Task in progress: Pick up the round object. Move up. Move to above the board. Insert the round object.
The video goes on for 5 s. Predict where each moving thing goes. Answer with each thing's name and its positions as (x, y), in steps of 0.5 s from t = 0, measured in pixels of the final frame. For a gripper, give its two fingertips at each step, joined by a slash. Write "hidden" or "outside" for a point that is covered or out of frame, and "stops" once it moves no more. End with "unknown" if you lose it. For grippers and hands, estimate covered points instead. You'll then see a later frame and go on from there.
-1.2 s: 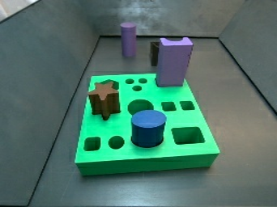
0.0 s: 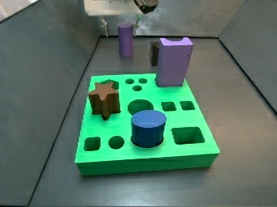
purple cylinder: (126, 40) (121, 39) (120, 39) (120, 33) (119, 23) (116, 9) (114, 0) hidden hidden hidden hidden
gripper: (134, 35)/(111, 36) (128, 36)/(117, 36) (126, 36)/(115, 36) (127, 34)/(116, 35) (127, 19)/(115, 20) (123, 2)/(111, 2) outside outside outside outside outside

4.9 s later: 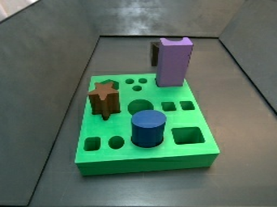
purple cylinder: hidden hidden hidden (142, 11) (147, 32) (147, 62) (141, 81) (140, 86) (141, 88) (140, 93) (140, 99)
gripper: outside outside outside (161, 0)/(133, 0) (162, 29)/(137, 30) (162, 57)/(139, 57) (154, 79)/(133, 79) (150, 83)/(129, 83) (152, 83)/(131, 82) (151, 89)/(131, 89) (150, 102)/(132, 100)

